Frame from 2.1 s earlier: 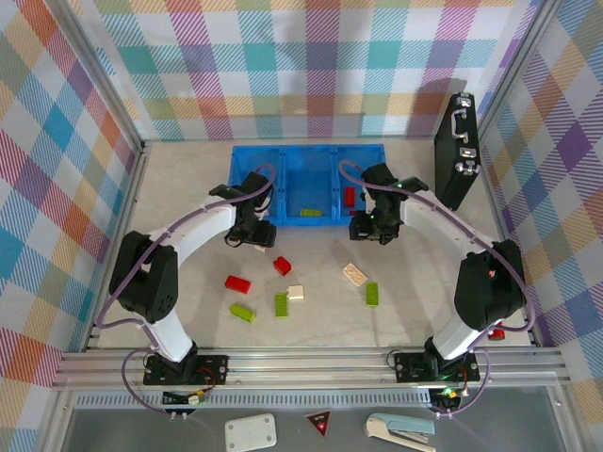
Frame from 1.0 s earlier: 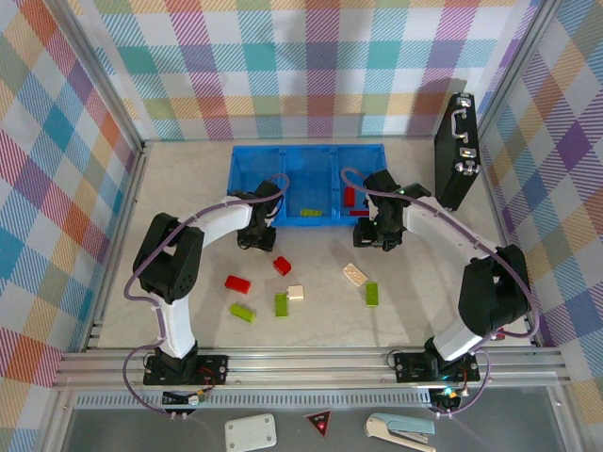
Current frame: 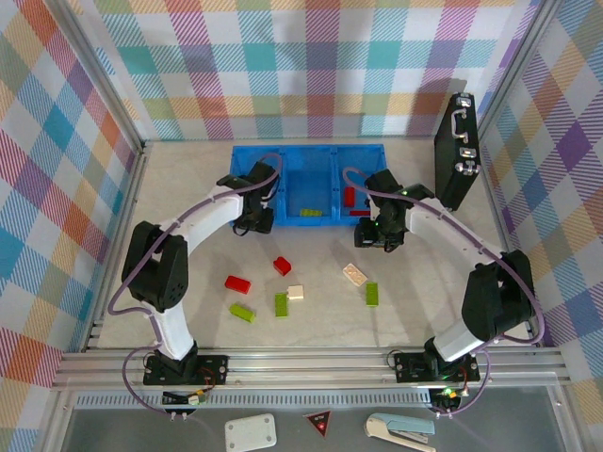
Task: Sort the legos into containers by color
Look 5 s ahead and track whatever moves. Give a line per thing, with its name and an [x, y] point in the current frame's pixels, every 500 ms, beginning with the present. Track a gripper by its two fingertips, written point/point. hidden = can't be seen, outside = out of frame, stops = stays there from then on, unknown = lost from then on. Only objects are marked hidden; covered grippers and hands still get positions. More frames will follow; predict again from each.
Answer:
robot's left gripper: [251, 225]/[262, 227] [248, 204]/[259, 205] [247, 201]/[258, 201] [253, 195]/[264, 194] [253, 196]/[266, 195] [247, 188]/[261, 187] [232, 206]/[247, 206] [216, 227]/[231, 228] [210, 229]/[226, 230] stops
robot's right gripper: [360, 244]/[376, 245] [362, 246]/[378, 246] [363, 247]/[379, 247] [364, 247]/[380, 247] [364, 247]/[379, 247] [359, 250]/[375, 249] [363, 270]/[380, 270] [363, 292]/[379, 292] [365, 301]/[380, 302] stops

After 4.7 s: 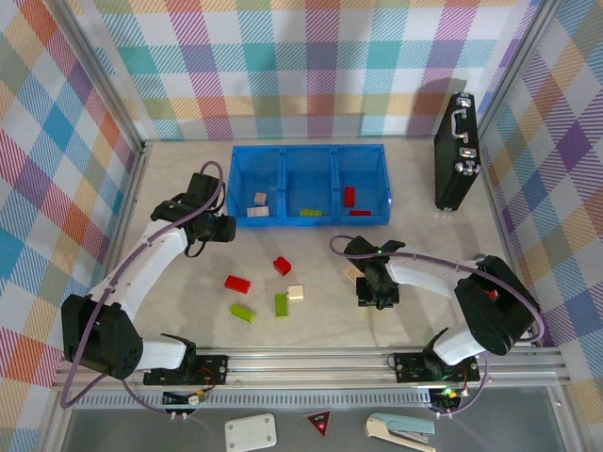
robot's left gripper: [211, 228]/[227, 230] [211, 228]/[227, 230] [211, 230]/[227, 231] [211, 229]/[227, 230] [211, 229]/[227, 231] [211, 229]/[227, 231] [211, 229]/[227, 231] [214, 230]/[229, 231] [225, 235]/[241, 236] [248, 248]/[264, 251] [257, 256]/[280, 255]
robot's right gripper: [366, 304]/[379, 304] [360, 287]/[373, 287] [334, 253]/[347, 252] [305, 214]/[317, 213] [303, 195]/[314, 195] [303, 201]/[314, 201] [303, 205]/[316, 204] [302, 196]/[316, 195] [305, 211]/[320, 209] [323, 237]/[338, 236] [340, 257]/[355, 255]

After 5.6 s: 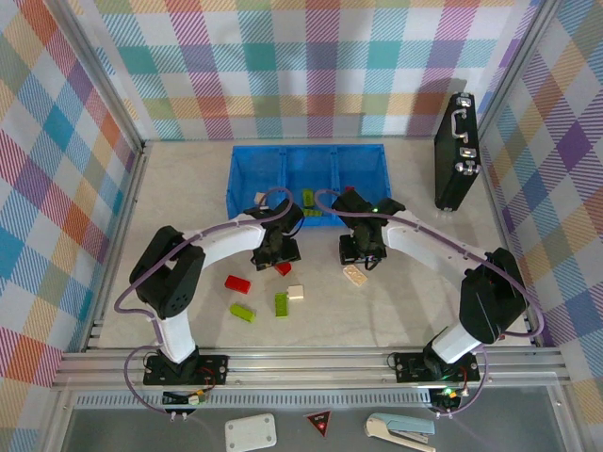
small red lego brick: [282, 266] [282, 268] [291, 265] [313, 248] [324, 237] [324, 234] hidden hidden hidden hidden hidden
robot's left gripper: [269, 264]/[291, 259] [276, 266]/[288, 263] [285, 260]/[296, 258] [318, 245]/[327, 238] [327, 237]/[334, 229] [325, 234]/[333, 225] [320, 236]/[331, 225] [289, 239]/[305, 229] [256, 243]/[274, 234] [240, 248]/[258, 238] [228, 254]/[248, 245]
robot's right gripper: [348, 260]/[364, 258] [349, 260]/[365, 259] [343, 264]/[358, 264] [327, 254]/[343, 256] [328, 240]/[344, 243] [327, 235]/[339, 239] [328, 235]/[337, 237] [347, 220]/[358, 222] [359, 200]/[369, 201] [357, 181]/[367, 181] [360, 177]/[370, 177]

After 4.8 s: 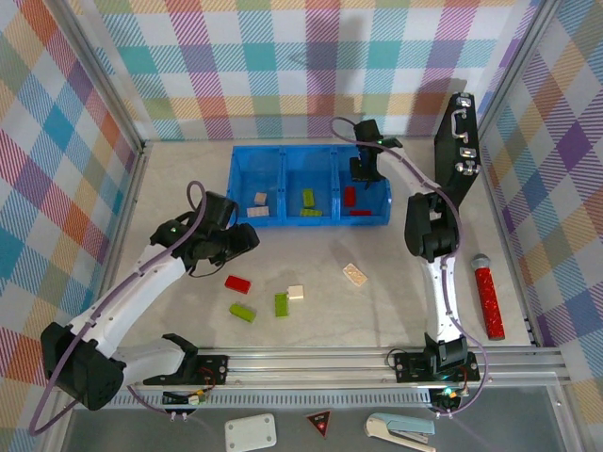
long red lego brick: [237, 284] [237, 284] [237, 284] [237, 284] [237, 284] [238, 284] [240, 285] [250, 287] [252, 285] [261, 275] [291, 245]
robot's left gripper: [232, 250]/[251, 241] [224, 257]/[244, 248] [222, 256]/[242, 248] [221, 265]/[243, 259] [221, 274]/[250, 276] [225, 281]/[256, 285] [231, 287]/[257, 291] [240, 283]/[262, 288] [241, 285]/[261, 290] [248, 276]/[268, 280] [283, 241]/[303, 243]
robot's right gripper: [359, 176]/[369, 176] [359, 176]/[371, 176] [357, 172]/[372, 172] [363, 172]/[379, 172] [369, 185]/[386, 187] [373, 196]/[390, 198] [373, 198]/[391, 200] [374, 202]/[392, 204] [376, 206]/[394, 208] [379, 207]/[397, 210] [385, 220]/[404, 222]

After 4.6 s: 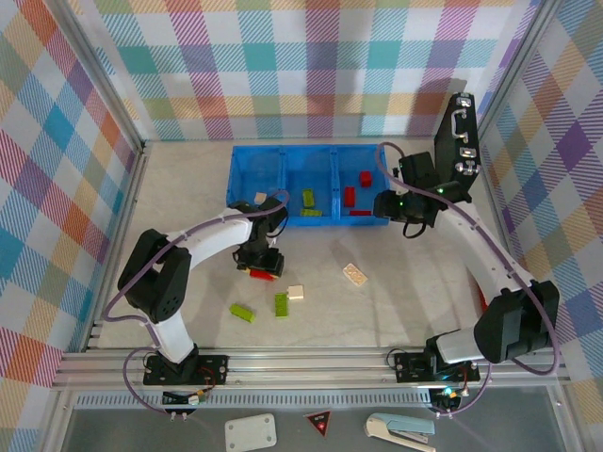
long red lego brick: [263, 273] [298, 238] hidden hidden hidden hidden hidden [360, 205] stops
robot's left gripper: [254, 271]/[273, 275] [290, 235]/[310, 238] [333, 212]/[352, 215] [356, 195]/[374, 197] [358, 197]/[377, 199] [359, 196]/[381, 198] [357, 190]/[379, 191] [332, 207]/[354, 209] [292, 225]/[315, 226] [260, 236]/[284, 235] [246, 242]/[270, 240]
robot's right gripper: [380, 209]/[398, 211] [387, 221]/[405, 223] [396, 226]/[415, 229] [402, 230]/[421, 233] [403, 233]/[422, 236] [402, 234]/[421, 237] [394, 241]/[412, 244] [378, 250]/[395, 252] [359, 265]/[376, 263] [345, 267]/[361, 260] [343, 272]/[357, 264]

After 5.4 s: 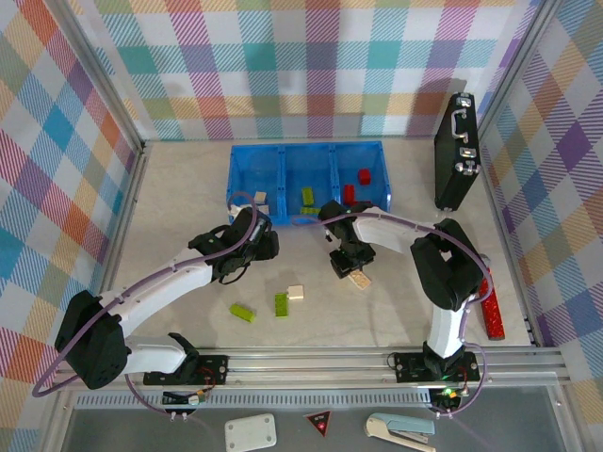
long cream lego brick: [359, 279] [354, 274] [343, 267] [307, 245] [270, 214] [251, 198] [250, 196] hidden [247, 194] stops
green lego brick: [242, 313] [242, 313] [242, 313] [242, 313] [242, 313] [242, 313] [242, 313] [242, 313] [242, 313] [247, 312] [257, 308]
robot's left gripper: [244, 243]/[269, 240] [243, 244]/[267, 241] [228, 250]/[253, 246] [210, 276]/[234, 269] [216, 293]/[239, 284] [220, 297]/[242, 287] [220, 298]/[242, 288] [219, 302]/[240, 292] [226, 312]/[248, 304] [236, 313]/[253, 307] [252, 305]/[267, 302]
robot's right gripper: [345, 274]/[358, 266] [349, 277]/[360, 270] [333, 262]/[343, 256] [294, 239]/[305, 235] [262, 206]/[272, 203] [244, 191]/[254, 188] [241, 197]/[253, 194] [237, 197]/[251, 193] [238, 188]/[252, 182] [260, 195]/[275, 188] [281, 209]/[296, 202]

